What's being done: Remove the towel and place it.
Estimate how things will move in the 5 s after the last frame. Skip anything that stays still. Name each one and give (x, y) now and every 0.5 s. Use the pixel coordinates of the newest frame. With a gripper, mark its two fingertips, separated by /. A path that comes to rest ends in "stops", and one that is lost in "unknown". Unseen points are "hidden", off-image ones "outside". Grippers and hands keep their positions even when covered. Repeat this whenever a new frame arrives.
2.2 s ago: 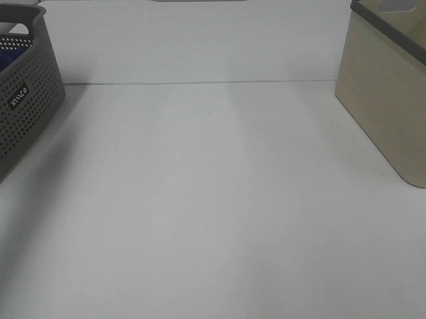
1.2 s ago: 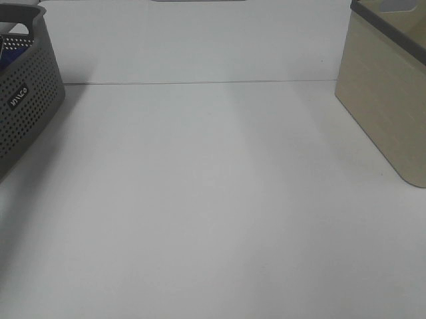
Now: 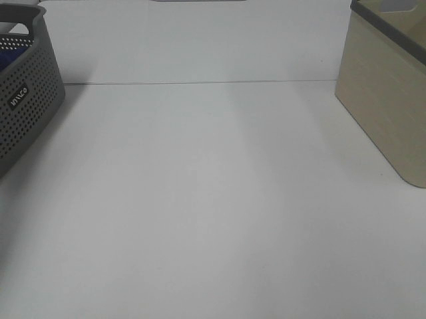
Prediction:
blue towel: (9, 58) (9, 57) (9, 57) (10, 47) (18, 31) (38, 29) (58, 39) (67, 50) (78, 61) (117, 99) (179, 154)
right gripper: outside outside outside outside outside outside outside (381, 202)/(415, 138) (289, 142)/(303, 81) (230, 88)/(243, 23) (175, 105)/(199, 20)

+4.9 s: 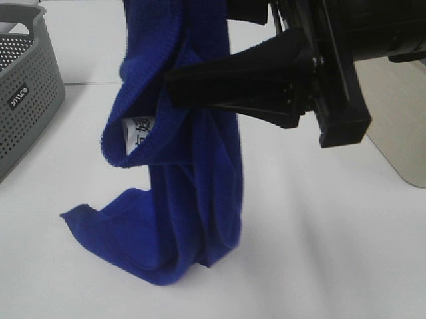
blue towel: (176, 152) (184, 156) (183, 155) (175, 164) (168, 163) (174, 166) (176, 166) (175, 160) (171, 149) (170, 135) (184, 142)
right gripper: (168, 89)/(197, 8) (194, 129)/(210, 32) (207, 117)/(218, 19) (201, 88)/(204, 16) (218, 45)/(223, 0) (211, 87)/(209, 11) (202, 122)/(197, 37) (207, 136)/(198, 62) (220, 137)/(205, 85) (213, 127)/(209, 81) (203, 56)/(202, 48)

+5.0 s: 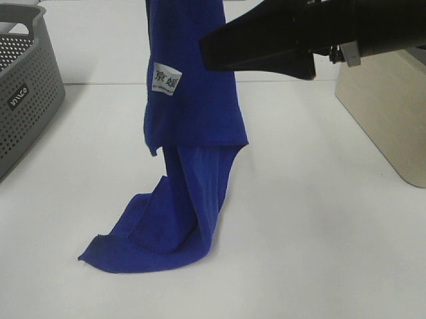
blue towel: (184, 142) (186, 143) (192, 136) (191, 136) (203, 126) (237, 115) (252, 99) (263, 95) (215, 86) (193, 86) (196, 51)
right gripper: (203, 56)/(202, 48) (205, 60)/(205, 53) (204, 87)/(205, 80) (221, 88)/(220, 82) (257, 98)/(257, 92) (330, 92)/(326, 84) outside outside outside outside outside

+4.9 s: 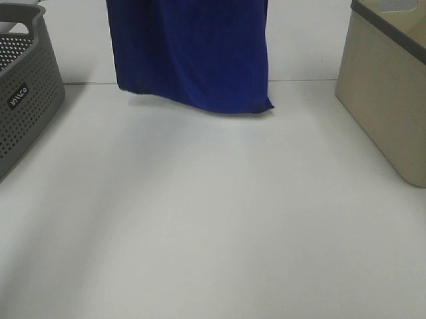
blue towel: (194, 52) (208, 46) (211, 52) (209, 63) (206, 65) (203, 68) (214, 135) (216, 196) (224, 217) (226, 223) (226, 223)
left gripper: outside outside outside outside outside outside (44, 162)/(51, 153) (49, 258)/(57, 248) outside outside outside
right gripper: outside outside outside outside outside outside (382, 156)/(378, 146) (393, 250)/(387, 240) outside outside outside

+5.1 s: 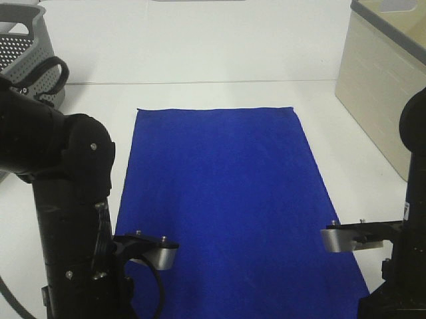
left gripper: outside outside outside outside outside (123, 209)/(163, 231) (91, 120)/(130, 122) (96, 114)/(131, 109) (112, 118)/(143, 111) (120, 119)/(151, 115) (124, 120)/(154, 118)
right gripper: outside outside outside outside outside (322, 163)/(360, 167) (309, 82)/(342, 91) (291, 82)/(319, 89) (287, 98)/(313, 102) (284, 106)/(310, 110) (285, 112)/(310, 114)

